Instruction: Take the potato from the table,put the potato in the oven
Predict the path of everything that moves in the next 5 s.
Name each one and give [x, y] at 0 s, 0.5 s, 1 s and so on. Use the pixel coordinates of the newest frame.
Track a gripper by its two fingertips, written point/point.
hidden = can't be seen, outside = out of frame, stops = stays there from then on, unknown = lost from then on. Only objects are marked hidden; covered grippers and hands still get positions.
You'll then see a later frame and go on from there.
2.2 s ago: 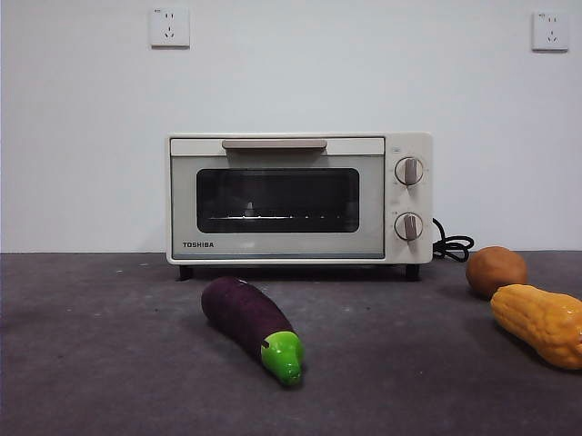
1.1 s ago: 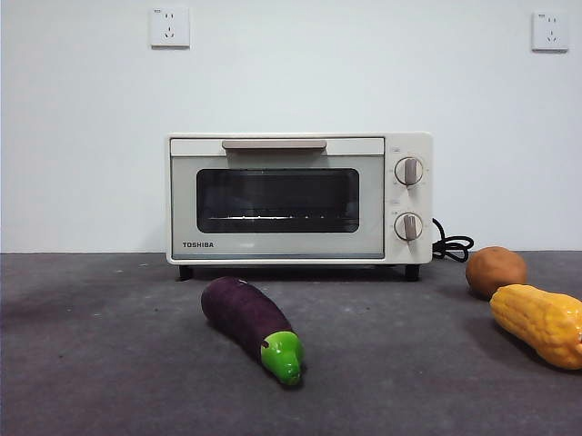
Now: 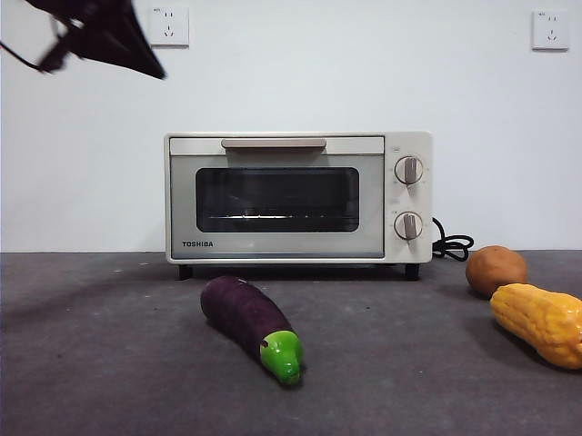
oven door with glass window: [277, 197] [277, 197] [277, 197] [277, 197] [277, 197] [276, 197] [274, 206] [272, 216] [271, 223] [270, 239] [267, 266]
left gripper: [163, 79]/[166, 75] [212, 93]/[215, 90] [228, 108]/[232, 104] [234, 120]/[238, 117] [239, 130]/[243, 128] [248, 146]/[252, 143] [249, 174]/[254, 171] [229, 204]/[235, 202] [205, 217]/[211, 215] [184, 224]/[190, 223] [201, 200]/[208, 198]

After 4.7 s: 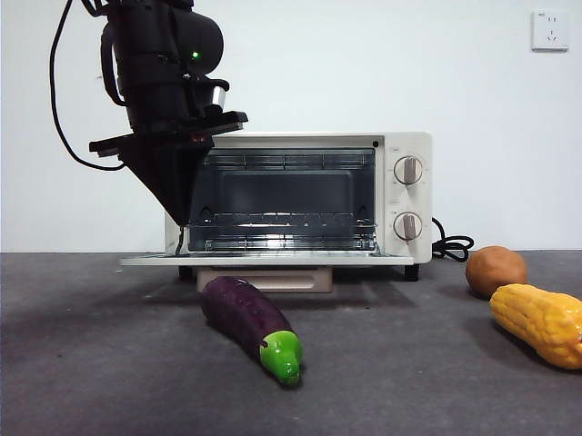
brown potato: [497, 272] [497, 272] [497, 272] [497, 272] [496, 272] [496, 268] [510, 233] [470, 108] [359, 93] [294, 174] [288, 179]
left gripper: [181, 226]/[187, 225] [214, 183]/[220, 182] outside outside outside outside outside outside outside outside outside
right gripper: outside outside [570, 71]/[580, 119] [469, 206]/[554, 243] [446, 233]/[530, 246] [457, 261]/[527, 274] [476, 236]/[541, 240] [439, 106]/[504, 119] [330, 88]/[391, 106] [267, 172]/[322, 187] [264, 179]/[313, 193]

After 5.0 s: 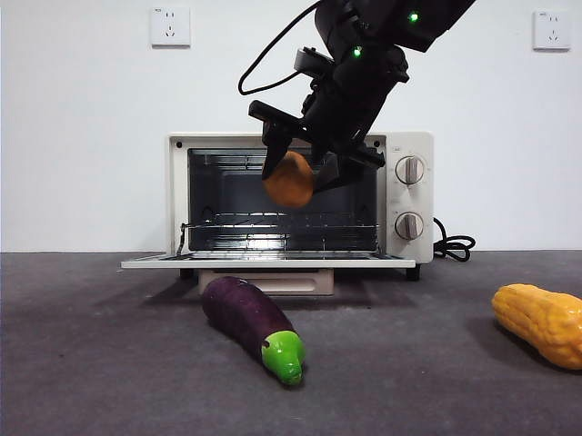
brown potato: [288, 179] [288, 187] [285, 194] [278, 200] stops
left gripper: outside outside outside outside outside outside [76, 35]/[84, 33] [72, 187]/[80, 183] [85, 241]/[91, 237] [100, 282]/[105, 278] [110, 283]/[114, 280]
right gripper: [264, 179]/[313, 193] [264, 189]/[311, 202] [261, 196]/[308, 208] [253, 183]/[314, 200] [247, 180]/[322, 196] outside outside outside outside outside outside

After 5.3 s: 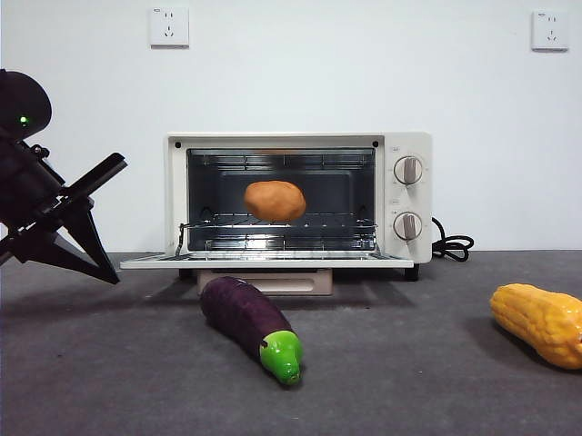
brown potato: [276, 202] [276, 201] [276, 200] [277, 194] [277, 191] [277, 190] [278, 192] [278, 196] stops
oven door with glass window: [267, 267] [268, 266] [268, 264] [272, 237] [273, 226] [275, 209] [277, 200] stops
left gripper: [115, 284]/[119, 281] [125, 286]/[129, 282] [127, 283]/[131, 279] [145, 265]/[149, 262] [157, 249]/[160, 245] [172, 207]/[176, 204] [177, 170]/[180, 167] [175, 140]/[177, 137] [176, 114]/[179, 110] [178, 90]/[181, 86] outside

